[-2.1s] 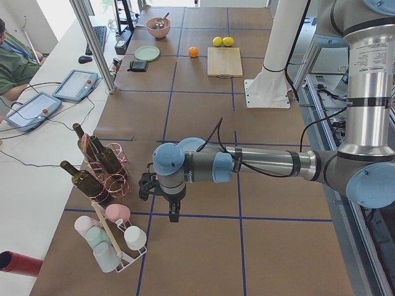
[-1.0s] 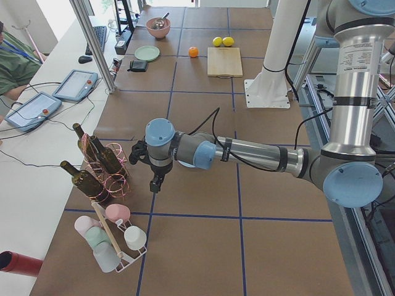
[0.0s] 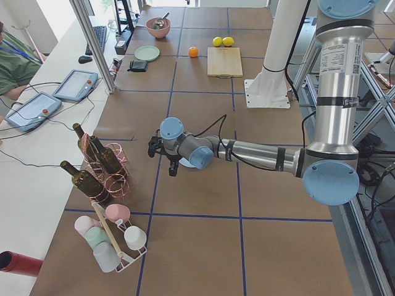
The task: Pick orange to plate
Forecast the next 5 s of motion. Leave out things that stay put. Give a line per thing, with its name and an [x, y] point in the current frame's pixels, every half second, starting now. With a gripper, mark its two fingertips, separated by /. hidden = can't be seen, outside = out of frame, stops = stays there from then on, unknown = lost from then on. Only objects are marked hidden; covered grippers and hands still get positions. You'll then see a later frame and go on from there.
light blue plate: [191, 152] [191, 152] [191, 152] [191, 152] [191, 152] [191, 152] [192, 147] [186, 135] [174, 116] [170, 101] [180, 94]
left gripper: [172, 176]/[174, 171] [180, 174]/[182, 169] [189, 172]/[190, 167] [192, 171]/[193, 167] [193, 171]/[193, 167] [193, 171]/[193, 167] [195, 166]/[195, 162] [191, 152]/[191, 149] [182, 131]/[181, 127] [180, 114]/[179, 111] [190, 105]/[189, 102]

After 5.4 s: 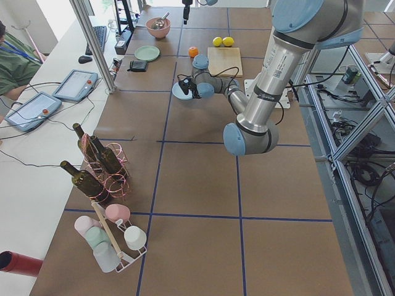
orange: [193, 52] [193, 52] [193, 52] [193, 52] [193, 52] [193, 52] [193, 52] [192, 51] [190, 50] [189, 54] [187, 63]
left gripper: [197, 98]/[196, 96] [201, 99]/[199, 97] [199, 100]/[197, 98] [196, 101]/[194, 99] [192, 102]/[190, 100] [188, 103]/[186, 101] [184, 105]/[183, 102] [181, 109]/[180, 106] [178, 113]/[178, 109] [174, 121]/[174, 118] [167, 138]/[169, 134]
right gripper: [185, 25]/[186, 22] [187, 32]/[188, 29] [188, 39]/[189, 36] [189, 45]/[190, 42] [190, 48]/[191, 44] [191, 50]/[191, 47] [192, 52]/[192, 48] [191, 52]/[191, 48] [190, 52]/[190, 48] [189, 56]/[189, 51] [187, 65]/[187, 61]

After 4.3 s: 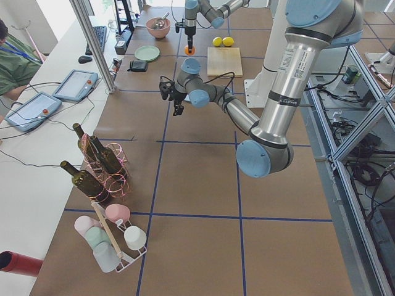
orange: [189, 50] [187, 59] [187, 68] [188, 77] [188, 85] [189, 89] stops
left gripper: [177, 115]/[177, 112] [169, 132]/[171, 128] [164, 146]/[166, 142] [161, 158]/[163, 154] [158, 170]/[161, 166] [159, 183]/[162, 179] [164, 198]/[166, 193] [169, 212]/[170, 207] [170, 217]/[171, 212] [171, 219]/[172, 215] [171, 220]/[171, 215]
right gripper: [190, 52]/[190, 48] [188, 62]/[188, 57] [188, 71]/[188, 66] [189, 79]/[189, 74] [190, 87]/[190, 82] [188, 81]/[188, 76] [184, 61]/[184, 57] [180, 42]/[180, 38] [180, 26]/[180, 23] [181, 11]/[181, 9] outside

